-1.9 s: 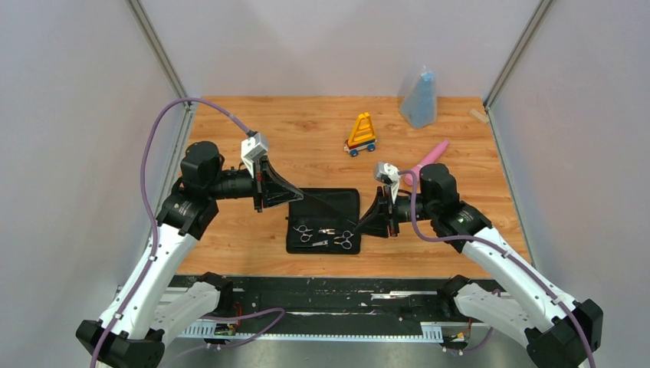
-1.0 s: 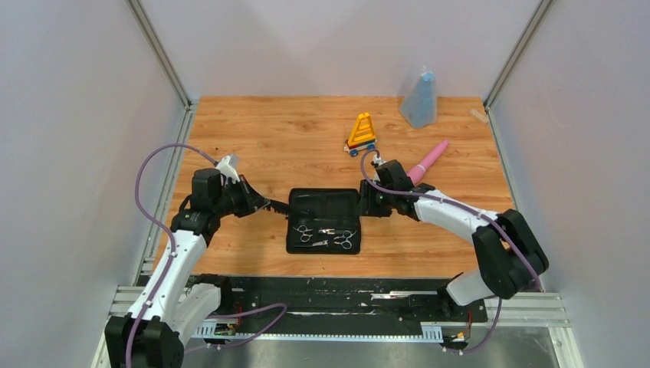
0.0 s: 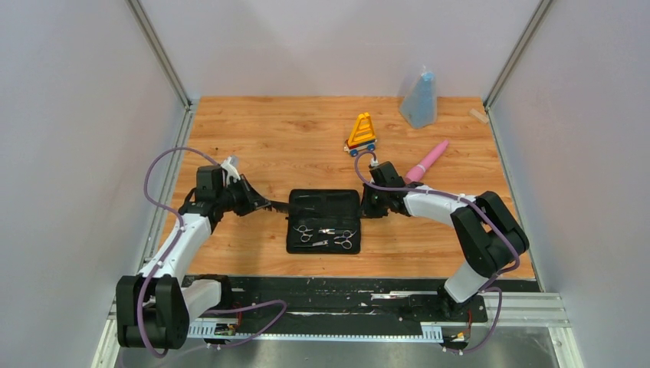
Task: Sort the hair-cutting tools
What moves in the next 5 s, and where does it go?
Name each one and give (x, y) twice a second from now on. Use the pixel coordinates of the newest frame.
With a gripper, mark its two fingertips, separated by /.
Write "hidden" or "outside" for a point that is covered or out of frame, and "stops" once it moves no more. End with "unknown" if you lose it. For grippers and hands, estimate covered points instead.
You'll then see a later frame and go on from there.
black zippered tool case: (324, 221) (324, 221) (323, 222) (322, 221) (322, 221) (323, 222) (323, 224) (321, 224) (321, 223) (315, 215) (311, 214)
black comb: (299, 210) (304, 212) (317, 210) (321, 209) (321, 209) (322, 211) (322, 211) (320, 211) (319, 210) (304, 210) (298, 210)
robot's left gripper: (270, 203)/(270, 203) (273, 208)/(273, 208) (292, 206)/(292, 206) (302, 203)/(302, 203) (300, 206)/(304, 204) (285, 214)/(307, 205) (264, 206)/(290, 198) (289, 171)/(314, 170) (304, 187)/(326, 187) (286, 203)/(307, 199) (288, 212)/(308, 204)
robot's right gripper: (358, 215)/(359, 215) (357, 215)/(358, 215) (356, 215)/(356, 215) (355, 215)/(356, 215) (355, 215)/(356, 215) (353, 213)/(357, 213) (356, 201)/(371, 201) (338, 246)/(356, 237) (337, 264)/(355, 252) (350, 221)/(370, 215) (347, 211)/(363, 208)

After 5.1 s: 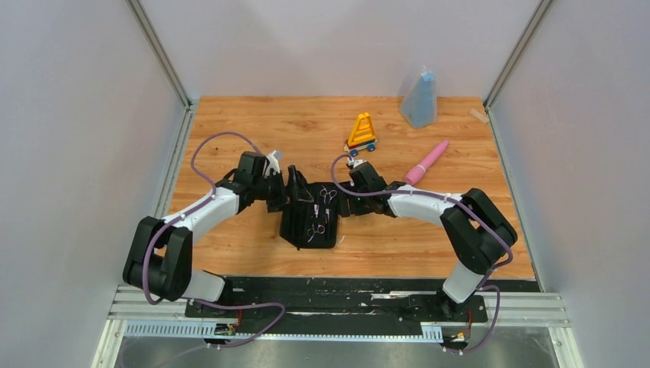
robot's left gripper: (294, 208)/(314, 200) (323, 213)/(341, 207) (321, 214)/(340, 207) (322, 215)/(340, 207) (322, 215)/(340, 207) (322, 215)/(340, 207) (300, 206)/(320, 199) (296, 219)/(308, 215) (305, 217)/(305, 217) (305, 224)/(305, 224) (314, 220)/(314, 220)
robot's right gripper: (340, 212)/(356, 209) (335, 212)/(350, 211) (341, 211)/(353, 213) (336, 220)/(343, 222) (337, 222)/(343, 224) (334, 222)/(339, 224) (334, 222)/(338, 223) (334, 223)/(337, 224) (335, 221)/(339, 222) (330, 234)/(337, 233) (332, 250)/(338, 248)

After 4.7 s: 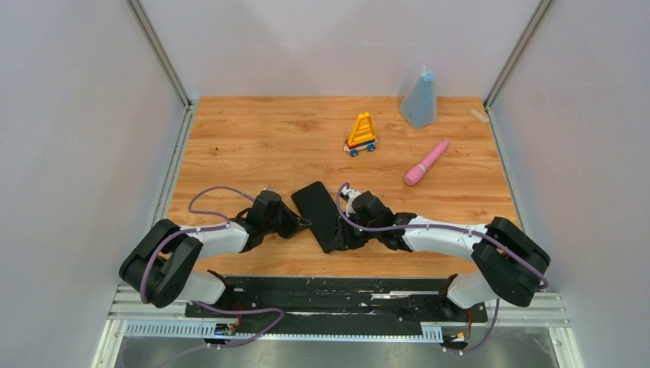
black zippered tool case: (320, 217) (321, 211) (320, 208) (322, 208) (326, 205) (319, 201) (320, 204) (320, 207) (310, 202) (299, 196) (299, 197)
robot's left gripper: (309, 223)/(309, 223) (315, 219)/(315, 219) (313, 217)/(313, 217) (290, 212)/(290, 212) (287, 214)/(299, 195) (310, 226)/(322, 209) (327, 215)/(329, 212) (327, 217)/(329, 214) (309, 209)/(311, 205) stops
robot's right gripper: (330, 246)/(336, 244) (331, 248)/(336, 246) (336, 244)/(337, 244) (344, 245)/(345, 245) (339, 245)/(340, 245) (326, 236)/(327, 235) (331, 239)/(331, 239) (339, 239)/(340, 239) (356, 245)/(357, 245) (337, 242)/(347, 239) (317, 227)/(325, 224)

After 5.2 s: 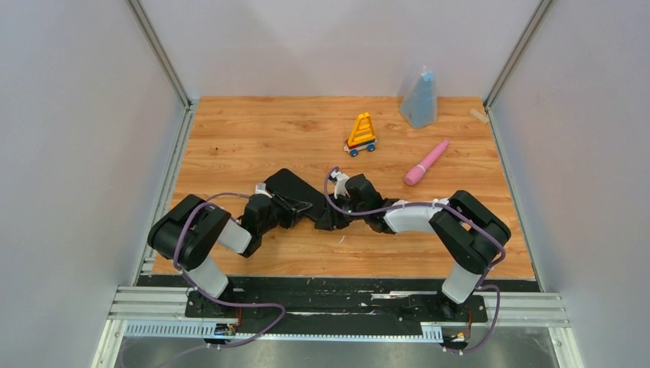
black zippered tool case: (299, 197) (302, 197) (305, 199) (304, 199) (302, 199) (307, 201) (296, 201) (294, 201) (294, 202) (308, 204) (323, 205)
robot's left gripper: (310, 209)/(311, 205) (310, 208)/(311, 205) (308, 209)/(310, 206) (303, 209)/(306, 206) (294, 207)/(296, 204) (278, 216)/(291, 199) (295, 230)/(307, 216) (295, 232)/(304, 220) (299, 225)/(300, 224) (300, 228)/(300, 228) (301, 218)/(302, 218)
robot's right gripper: (315, 225)/(320, 223) (322, 224)/(322, 224) (325, 224)/(325, 224) (323, 223)/(324, 222) (322, 222)/(322, 222) (336, 231)/(337, 231) (318, 234)/(319, 234) (314, 235)/(314, 234) (313, 235)/(314, 235) (338, 229)/(338, 229) (337, 231)/(338, 231)

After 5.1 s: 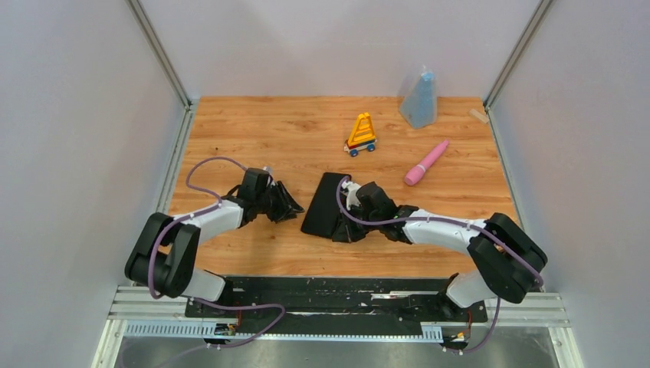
black zippered tool case: (327, 205) (322, 211) (316, 212) (318, 212) (318, 210) (311, 206) (297, 204) (303, 202) (309, 200) (313, 204) (314, 207)
robot's left gripper: (296, 215)/(303, 209) (277, 226)/(292, 211) (296, 229)/(302, 222) (297, 223)/(297, 223) (286, 221)/(286, 221) (272, 202)/(290, 188) (284, 226)/(298, 213) (304, 222)/(304, 222) (305, 221)/(305, 221) (309, 224)/(309, 224) (291, 229)/(311, 221)
robot's right gripper: (333, 239)/(333, 238) (308, 234)/(309, 234) (305, 238)/(306, 237) (317, 235)/(318, 235) (356, 220)/(356, 220) (329, 233)/(330, 233) (307, 237)/(307, 237) (310, 238)/(311, 237) (347, 226)/(347, 226) (352, 224)/(355, 224) (381, 192)/(403, 195)

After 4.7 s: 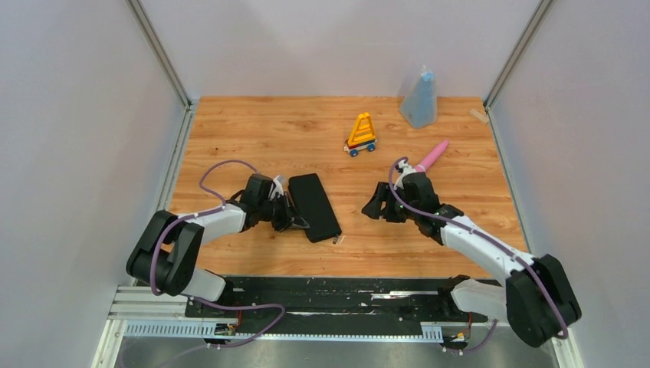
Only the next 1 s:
robot's left gripper: (307, 227)/(307, 227) (271, 204)/(295, 200) (187, 180)/(223, 175)
robot's right gripper: (363, 210)/(379, 212) (401, 180)/(430, 185) (454, 175)/(488, 188)

